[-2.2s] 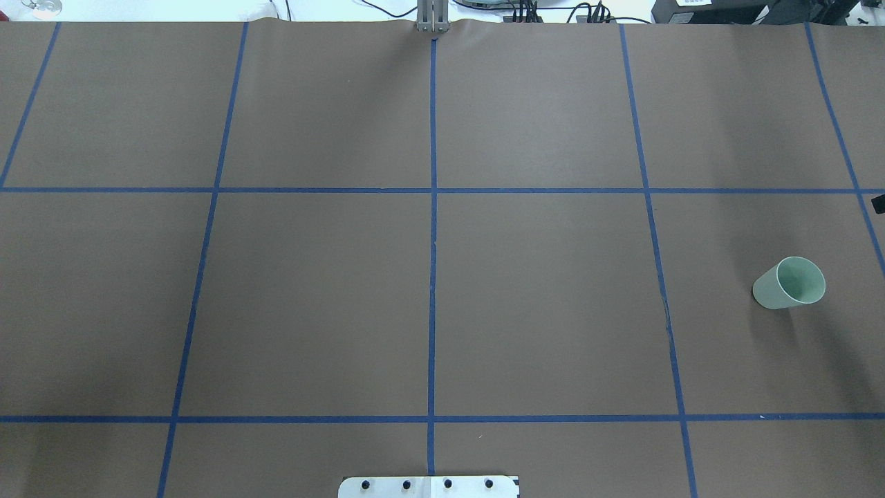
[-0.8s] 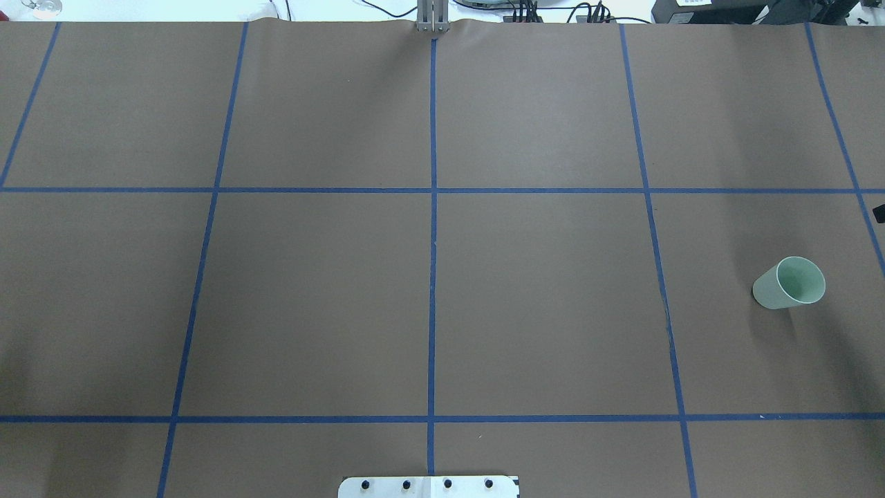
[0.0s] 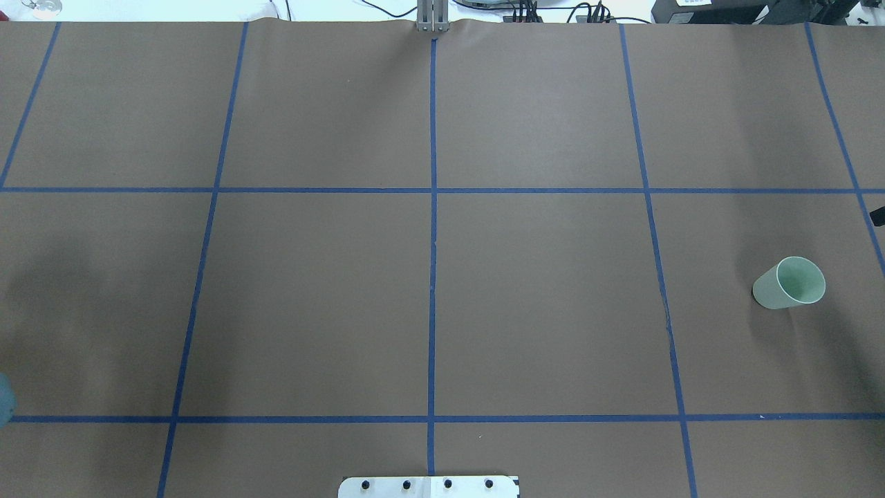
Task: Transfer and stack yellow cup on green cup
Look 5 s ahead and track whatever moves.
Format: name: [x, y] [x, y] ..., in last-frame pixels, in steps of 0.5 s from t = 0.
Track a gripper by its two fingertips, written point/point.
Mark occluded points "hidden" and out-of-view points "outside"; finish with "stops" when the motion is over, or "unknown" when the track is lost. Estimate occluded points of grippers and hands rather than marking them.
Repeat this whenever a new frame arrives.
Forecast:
yellow cup: hidden [51, 187] [161, 160] [259, 152] [340, 143] [388, 134] [418, 155] [434, 190] [442, 214] [448, 224] [451, 225]
robot's left gripper: outside [31, 208]/[78, 203] [185, 164]/[224, 177] [293, 164]/[324, 183] [353, 147]/[381, 168] [393, 141]/[415, 170] [416, 160]/[437, 190] [432, 202]/[444, 239] [440, 214]/[450, 251] [446, 223]/[456, 260] [449, 224]/[459, 262]
robot's right gripper: [873, 220]/outside [860, 206]/outside [840, 179]/[883, 172] [794, 161]/[835, 150] [730, 138]/[773, 134] [671, 134]/[716, 134] [607, 136]/[656, 142] [559, 161]/[610, 168] [521, 184]/[574, 193] [469, 211]/[524, 218] [463, 218]/[518, 227]

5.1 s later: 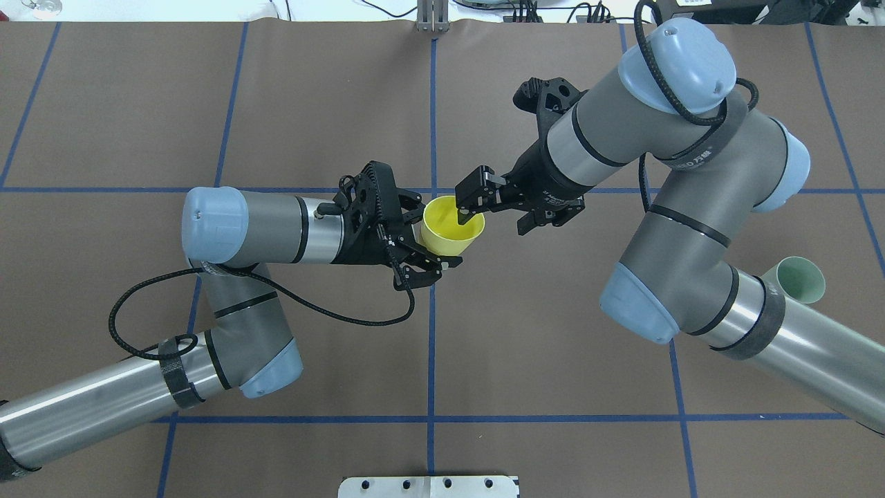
yellow cup: [452, 225] [455, 227] [454, 230] [453, 231] [470, 222] [546, 204] [661, 181] [779, 218] [815, 250] [821, 261] [819, 268]
robot's left gripper: [450, 224]/[460, 262] [453, 225]/[463, 264] [456, 227]/[465, 267] [459, 231]/[469, 270] [453, 219]/[468, 274] [447, 216]/[462, 271] [430, 206]/[449, 257] [413, 200]/[436, 246] stops
robot's right gripper: [463, 219]/[516, 228] [462, 229]/[506, 237] [463, 233]/[486, 238] [466, 238]/[475, 240] [483, 233]/[485, 234] [543, 205]/[545, 205] [701, 185]/[703, 186] [811, 234]/[814, 235] [839, 262]/[842, 263] [842, 271]/[844, 272] [841, 276]/[843, 277]

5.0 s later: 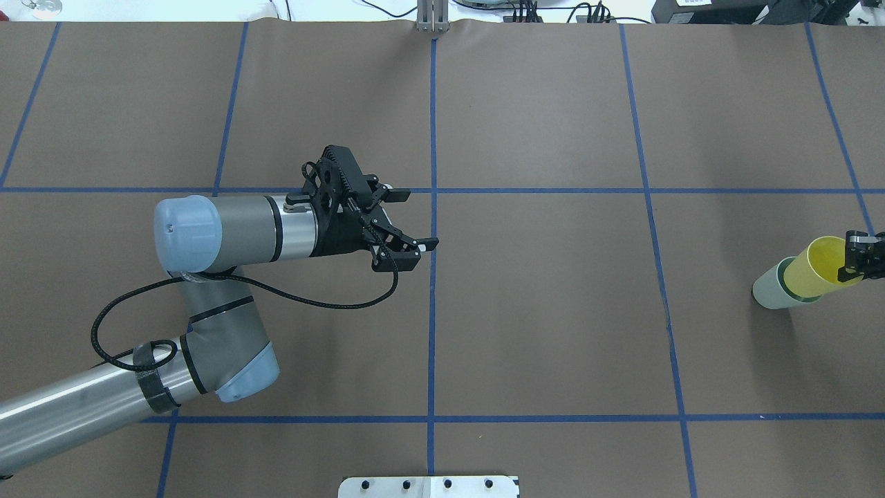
yellow cup: [821, 267] [802, 279] stops
robot's left gripper: [411, 199]/[436, 244] [412, 201]/[438, 245] [380, 187]/[407, 227] [233, 138]/[266, 166] [35, 114]/[79, 120] outside outside outside outside outside outside
robot's right gripper: [841, 276]/[844, 277] [829, 273]/[849, 280] [823, 255]/[877, 276] [851, 230]/outside [869, 206]/outside outside outside outside outside outside outside

